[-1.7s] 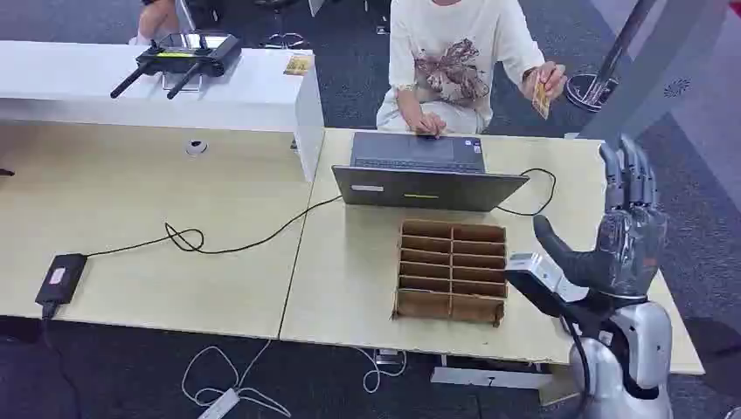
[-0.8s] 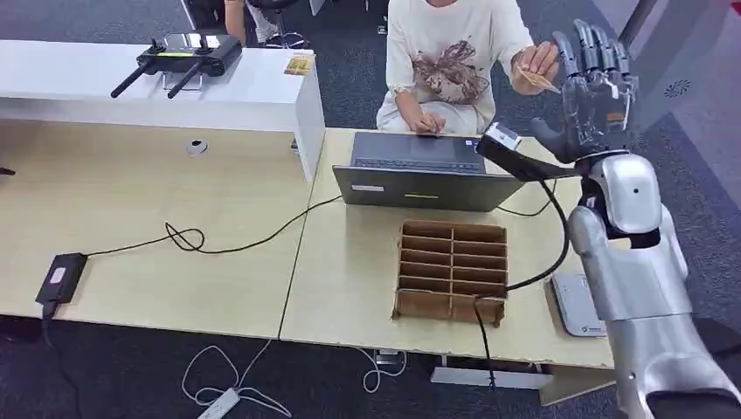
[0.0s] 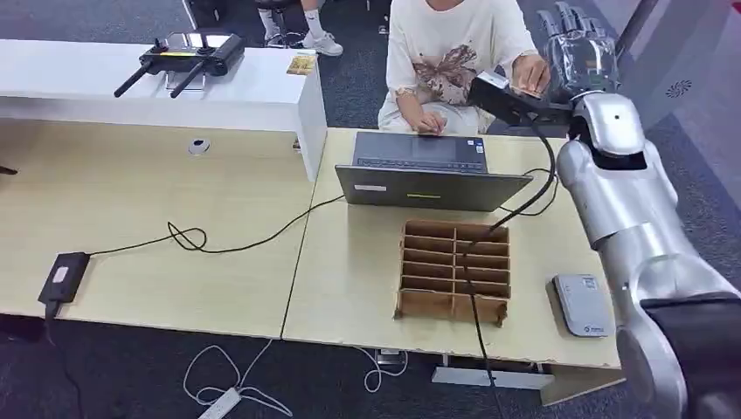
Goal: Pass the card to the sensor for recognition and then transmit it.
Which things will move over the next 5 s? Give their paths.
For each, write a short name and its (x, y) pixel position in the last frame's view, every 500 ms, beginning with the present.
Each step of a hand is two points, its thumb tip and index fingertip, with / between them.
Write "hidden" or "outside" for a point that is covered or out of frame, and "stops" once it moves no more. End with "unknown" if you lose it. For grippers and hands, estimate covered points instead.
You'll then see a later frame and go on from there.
yellow card: (543, 76) (540, 72) (538, 67) (538, 63) (523, 80) (553, 90) (594, 102) (628, 131) (638, 152) (640, 168) (641, 188)
robot hand: (527, 90)/(543, 13) (536, 79)/(547, 35) (541, 71)/(551, 47) (540, 67)/(555, 44) (531, 73)/(548, 58) (567, 82)/(581, 69) (607, 95)/(623, 84) (641, 124)/(657, 113) (650, 144)/(667, 134) (652, 161)/(668, 153) (650, 183)/(667, 174)
human hand on the right: (522, 85)/(534, 83) (524, 79)/(536, 76) (496, 55)/(503, 51) (424, 1)/(417, 0) outside (421, 17)/(409, 19) (479, 103)/(471, 112) (507, 134)/(502, 145) (504, 143)/(500, 153) (497, 140)/(492, 149) (494, 141)/(488, 150)

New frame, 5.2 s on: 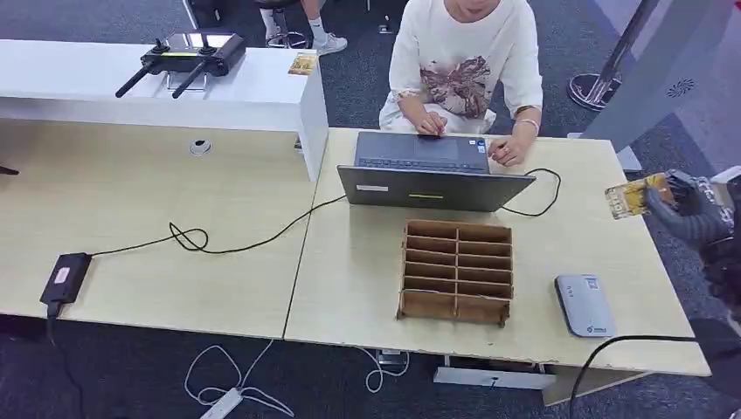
yellow card: (639, 196) (639, 230) (630, 253) (622, 264) (618, 280) (605, 294) (596, 299) (592, 296) (585, 292) (584, 285) (594, 256)
robot hand: (648, 191)/(666, 182) (648, 226)/(663, 217) (637, 249)/(653, 239) (630, 261)/(645, 251) (625, 277)/(639, 266) (611, 291)/(624, 278) (600, 296)/(614, 284) (596, 291)/(609, 281) (589, 287)/(603, 277) (588, 278)/(606, 267) (603, 251)/(619, 241)

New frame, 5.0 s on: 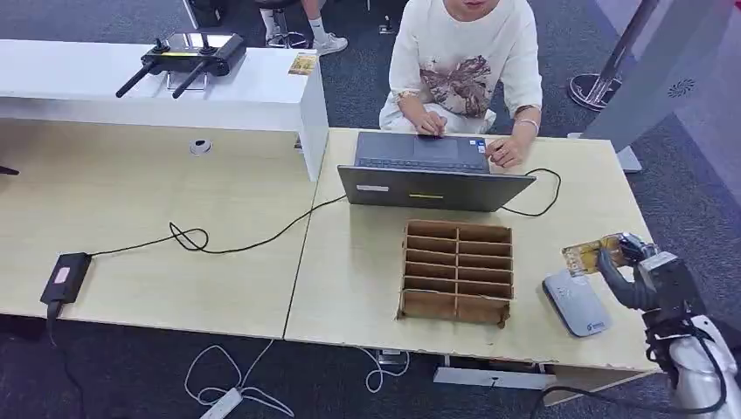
yellow card: (594, 256) (604, 205) (599, 147) (571, 76) (524, 65) (523, 74) (522, 67) (522, 69) hidden hidden hidden
robot hand: (603, 251)/(619, 241) (616, 201)/(629, 187) (608, 143)/(621, 126) (571, 74)/(588, 54) (518, 64)/(524, 38) (513, 79)/(518, 51) (513, 72)/(516, 42) (513, 74)/(516, 45) (506, 79)/(511, 31) (500, 84)/(506, 17) (493, 89)/(501, 3)
human hand on the right: (492, 145)/(486, 153) (492, 145)/(486, 154) (492, 145)/(487, 154) (493, 145)/(487, 154) (493, 145)/(487, 154) (493, 145)/(487, 154) (494, 144)/(489, 153) (490, 119)/(492, 130) (489, 107)/(489, 119) (487, 95)/(486, 108) (486, 83)/(483, 97)

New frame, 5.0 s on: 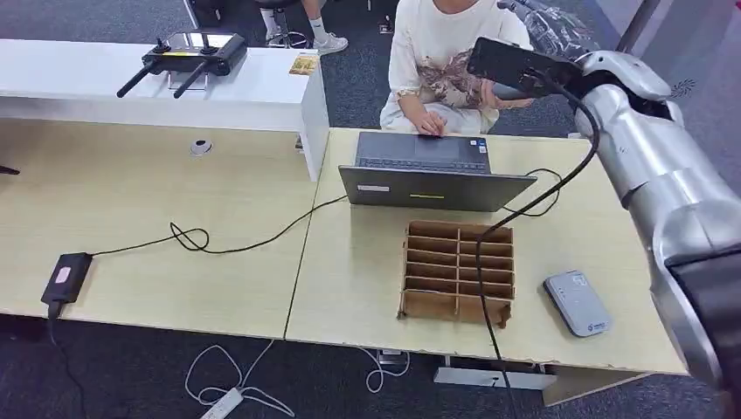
yellow card: hidden hidden (539, 142) (535, 145) (530, 148) (527, 151) stops
robot hand: (493, 89)/(501, 3) (484, 72)/(514, 2) (488, 73)/(535, 14) (544, 140)/(587, 83) (600, 208)/(639, 152) (609, 272)/(662, 217) (551, 303)/(625, 246) (511, 295)/(569, 234) (501, 297)/(550, 234) (507, 310)/(548, 245) (508, 325)/(535, 257)
human hand on the right: (486, 83)/(483, 97) (520, 114)/(519, 129) (546, 138)/(547, 154) (546, 142)/(541, 156) (545, 146)/(536, 158) (544, 149)/(533, 160) (542, 150)/(533, 161) (539, 152)/(532, 161) stops

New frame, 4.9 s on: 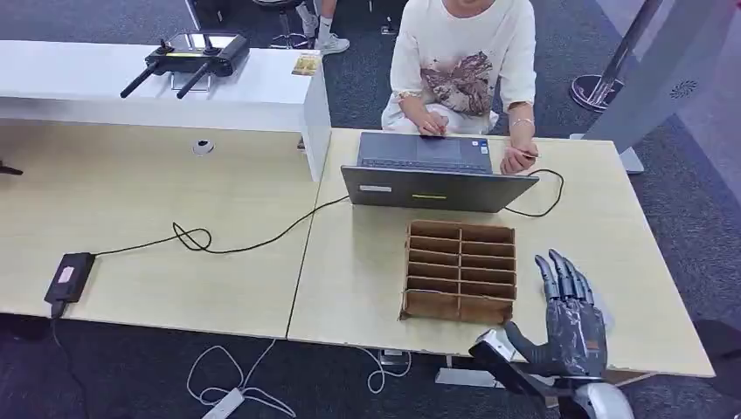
robot hand: (508, 325)/(537, 257) (505, 325)/(527, 257) (502, 324)/(519, 257) (500, 321)/(514, 255) (492, 318)/(504, 255) (491, 316)/(503, 255) (493, 314)/(501, 267) (494, 310)/(497, 285) (495, 309)/(497, 287) (497, 307)/(499, 289) (498, 304)/(501, 291)

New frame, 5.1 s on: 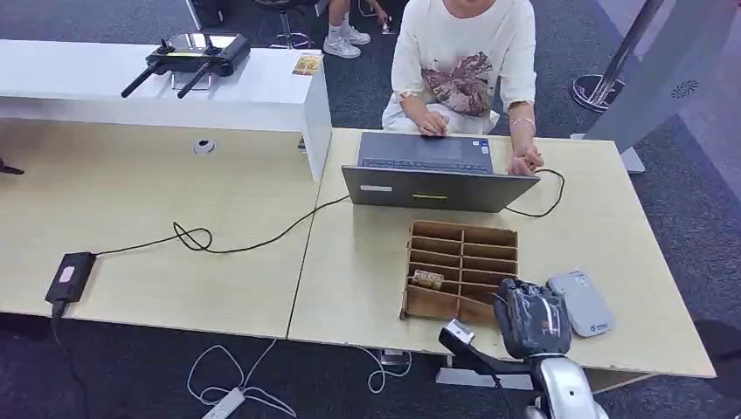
yellow card: (502, 301) (493, 297) (483, 299) (478, 294) (473, 287) (475, 270) (473, 238) (474, 189) (472, 128) (461, 83) (457, 63)
robot hand: (498, 303)/(501, 291) (484, 295)/(490, 286) (471, 295)/(480, 288) (471, 295)/(479, 284) (470, 290)/(477, 278) (477, 273)/(483, 261) (477, 242)/(482, 230) (480, 194)/(484, 181) (474, 130)/(478, 117) (461, 84)/(468, 69) (449, 62)/(455, 48)

